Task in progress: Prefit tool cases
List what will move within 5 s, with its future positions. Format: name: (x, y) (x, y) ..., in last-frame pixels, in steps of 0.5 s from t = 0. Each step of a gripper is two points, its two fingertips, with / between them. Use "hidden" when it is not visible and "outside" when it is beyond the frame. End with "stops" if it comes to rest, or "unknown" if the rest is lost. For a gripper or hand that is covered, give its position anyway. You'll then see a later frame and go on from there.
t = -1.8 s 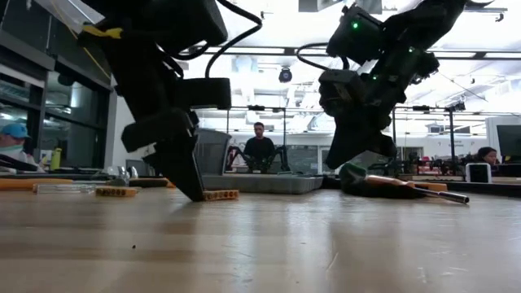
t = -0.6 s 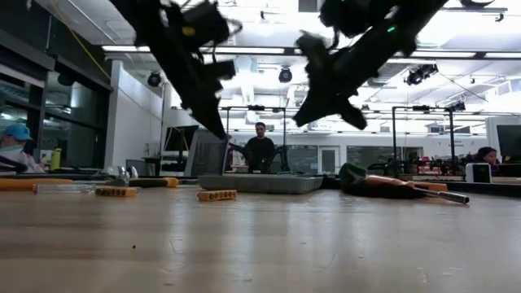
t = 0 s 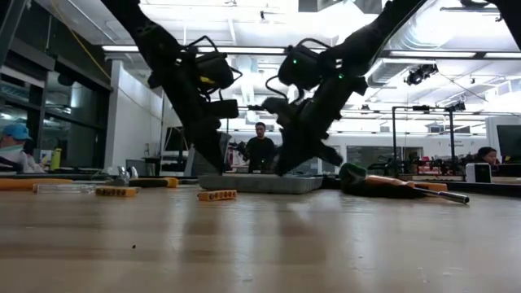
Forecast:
gray plastic tool case: (260, 184) (248, 185) (243, 185) stops
robot's left gripper: (226, 171)/(226, 171) (198, 192)/(198, 192) (210, 149)/(210, 149) (213, 136)/(213, 136) (211, 163)/(212, 163) (192, 198)/(207, 196) (197, 177)/(214, 170) (224, 183)/(225, 182) (233, 193)/(233, 193) (214, 201)/(214, 201) (208, 198)/(208, 198)
robot's right gripper: (278, 175)/(278, 175) (291, 188)/(291, 188) (284, 152)/(284, 152) (310, 141)/(310, 141) (372, 146)/(372, 146) (386, 148)/(386, 148) stops

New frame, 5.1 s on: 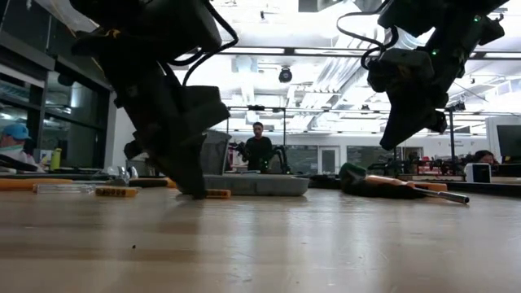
orange bit holder: (211, 194) (211, 194) (211, 194) (211, 194) (211, 194) (211, 194) (213, 185) (225, 161) (237, 151) (246, 154) (251, 159)
robot's left gripper: (202, 196)/(202, 196) (202, 175)/(202, 175) (219, 153)/(219, 153) (223, 176)/(213, 175) (217, 201)/(207, 203) (211, 204)/(207, 205) (214, 198)/(212, 198) (227, 162)/(226, 160) (251, 144)/(252, 143) (252, 150)/(252, 148) (254, 162)/(254, 160)
robot's right gripper: (385, 149)/(385, 149) (384, 149)/(384, 149) (378, 147)/(378, 147) (374, 148)/(374, 148) (372, 148)/(372, 148) (372, 148)/(372, 148) (372, 148)/(372, 148) (371, 148)/(371, 148) (345, 141)/(345, 141) (310, 150)/(310, 150) (298, 147)/(298, 147)

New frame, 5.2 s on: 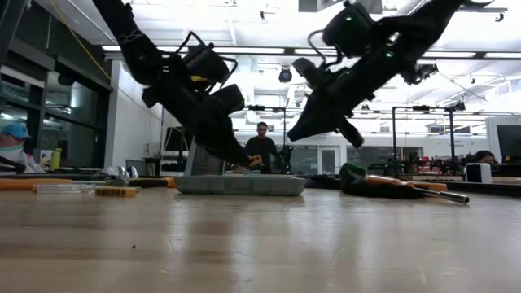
orange bit holder: (247, 163) (247, 167) (247, 172) (247, 175) hidden hidden hidden hidden hidden hidden hidden
robot's left gripper: (251, 166)/(251, 164) (250, 169)/(249, 168) (249, 183)/(249, 182) (245, 188)/(245, 188) (243, 190)/(243, 189) (243, 191)/(242, 190) (242, 191)/(242, 191) (246, 186)/(248, 182) (250, 160)/(252, 154) (241, 168)/(241, 167) (239, 179)/(239, 179)
robot's right gripper: (289, 139)/(289, 139) (259, 150)/(259, 150) (265, 157)/(265, 157) (265, 157)/(265, 157) (258, 170)/(258, 170) (254, 167)/(254, 167) (249, 177)/(249, 177) (255, 187)/(255, 187) (255, 193)/(255, 193) (251, 179)/(251, 179) (251, 177)/(251, 177)

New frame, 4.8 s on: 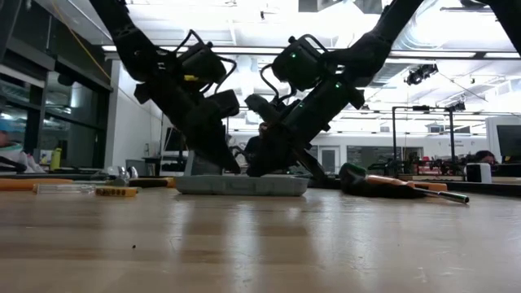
gray plastic tool case: (242, 185) (244, 185) (250, 185) (257, 185) (256, 185) (250, 185) (254, 185) (251, 186) stops
robot's left gripper: (240, 172)/(240, 172) (238, 186)/(238, 186) (238, 190)/(238, 190) (240, 140)/(240, 140) (230, 152)/(230, 152) (255, 162)/(255, 162) (262, 187)/(262, 187) (248, 201)/(248, 201) (252, 189)/(252, 189) (261, 175)/(261, 175) (258, 188)/(258, 188)
robot's right gripper: (250, 176)/(250, 176) (253, 187)/(253, 187) (262, 194)/(262, 194) (259, 161)/(259, 161) (272, 177)/(272, 177) (271, 185)/(271, 185) (273, 186)/(273, 186) (271, 186)/(271, 186) (268, 184)/(268, 184) (269, 185)/(269, 185) (273, 187)/(273, 187)

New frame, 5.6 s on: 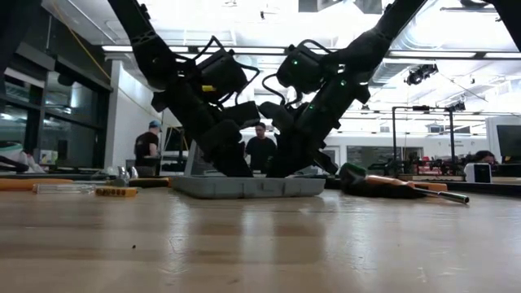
gray plastic tool case: (247, 186) (245, 186) (243, 186) (239, 185) (236, 185) (232, 185) (232, 185) (231, 185) (227, 185) (236, 185) (241, 186)
robot's left gripper: (251, 199)/(251, 199) (242, 160)/(242, 160) (191, 117)/(191, 117) (185, 121)/(185, 121) (185, 122)/(185, 122) (185, 122)/(185, 122) (182, 136)/(182, 136) (168, 147)/(168, 147) (167, 147)/(167, 147) (168, 147)/(168, 147) (179, 146)/(179, 146)
robot's right gripper: (273, 185)/(273, 185) (237, 147)/(237, 147) (199, 104)/(199, 104) (193, 125)/(193, 125) (184, 133)/(184, 133) (192, 91)/(192, 91) (188, 116)/(188, 116) (174, 104)/(174, 104) (171, 118)/(171, 118) (177, 145)/(177, 145) (243, 138)/(243, 138)

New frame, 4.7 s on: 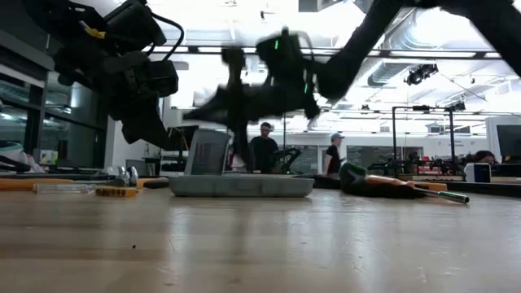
gray plastic tool case: (241, 186) (241, 186) (229, 186) (230, 186) (217, 186) stops
orange bit holder: (116, 191) (116, 191) (116, 191) (116, 191) (116, 191) (98, 191) stops
robot's left gripper: (171, 148)/(171, 148) (182, 151)/(182, 151) (185, 174)/(185, 174) (187, 119)/(187, 119) (173, 106)/(173, 106) (166, 115)/(166, 115) (139, 146)/(139, 146) (182, 46)/(180, 37) outside outside outside
robot's right gripper: (183, 116)/(183, 116) (258, 153)/(258, 153) (236, 188)/(236, 188) (176, 95)/(176, 95) (164, 91)/(164, 91) (177, 86)/(177, 86) (256, 154)/(256, 154) outside outside outside outside

